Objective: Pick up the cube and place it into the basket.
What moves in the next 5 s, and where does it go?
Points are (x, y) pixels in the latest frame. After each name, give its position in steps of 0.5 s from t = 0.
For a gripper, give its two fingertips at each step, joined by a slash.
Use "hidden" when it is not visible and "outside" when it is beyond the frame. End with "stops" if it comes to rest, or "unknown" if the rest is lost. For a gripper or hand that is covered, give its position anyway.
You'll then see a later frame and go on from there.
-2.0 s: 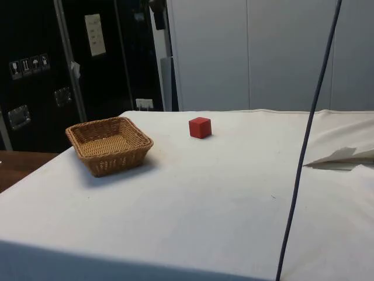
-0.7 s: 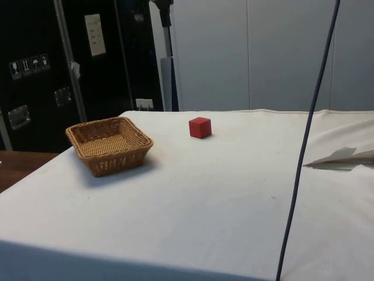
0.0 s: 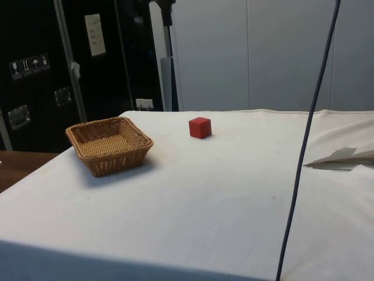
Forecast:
black robot gripper: (140, 32)/(168, 25) (143, 42)/(170, 36) (146, 52)/(173, 47) (153, 61)/(178, 56) (164, 68)/(187, 62) (172, 75)/(194, 67) (178, 81)/(200, 73) (180, 88)/(200, 81) (182, 98)/(200, 90) (186, 106)/(204, 97) (189, 114)/(208, 104)

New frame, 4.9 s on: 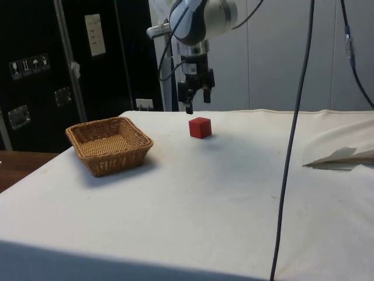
red cube: (200, 128) (200, 128) (200, 128) (200, 128) (200, 128) (200, 128) (199, 128) (197, 127) (193, 115) (190, 103) (189, 92)
black robot gripper: (189, 113)/(207, 102) (189, 120)/(209, 110) (189, 129)/(207, 118) (190, 133)/(208, 122) (191, 135)/(209, 124) (191, 135)/(209, 124) (192, 135)/(207, 125) (194, 133)/(204, 125) (190, 121)/(201, 113) (187, 110)/(198, 102) (186, 98)/(196, 91)

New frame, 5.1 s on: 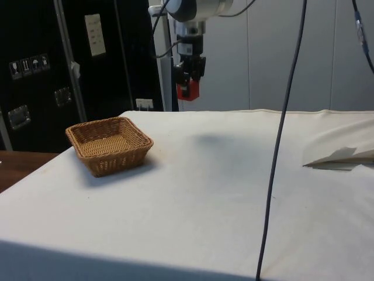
red cube: (188, 90) (189, 81) (186, 75) (179, 74) (170, 73) (158, 71) (146, 73) (136, 82) (127, 90) (118, 99) (114, 108)
black robot gripper: (185, 96)/(196, 88) (187, 87)/(196, 79) (184, 81)/(192, 74) (177, 80)/(186, 72) (169, 79)/(176, 71) (157, 77)/(164, 69) (145, 80)/(152, 71) (135, 88)/(143, 80) (126, 97)/(133, 88) (117, 105)/(125, 96) (113, 115)/(120, 105)

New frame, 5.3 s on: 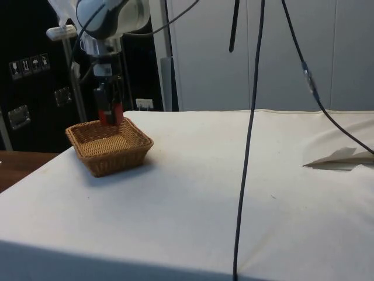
red cube: (111, 114) (108, 123) (107, 132) (109, 140) stops
black robot gripper: (110, 121)/(117, 111) (108, 130)/(115, 119) (105, 138)/(113, 126) (102, 139)/(114, 126) (100, 132)/(112, 120) (98, 119)/(111, 108) (101, 109)/(114, 99) (107, 100)/(119, 90) (113, 92)/(124, 83) (121, 87)/(133, 79) (134, 81)/(146, 74)

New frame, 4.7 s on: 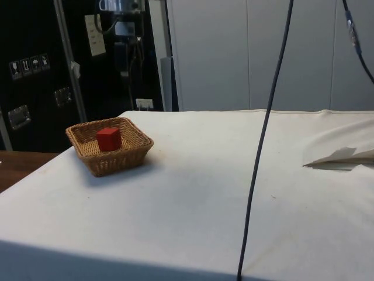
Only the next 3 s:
black robot gripper: (126, 85)/(137, 78) (140, 78)/(151, 71) (160, 73)/(169, 68) (176, 67)/(182, 63) (189, 62)/(192, 57) (200, 61)/(202, 55) (205, 62)/(209, 56)

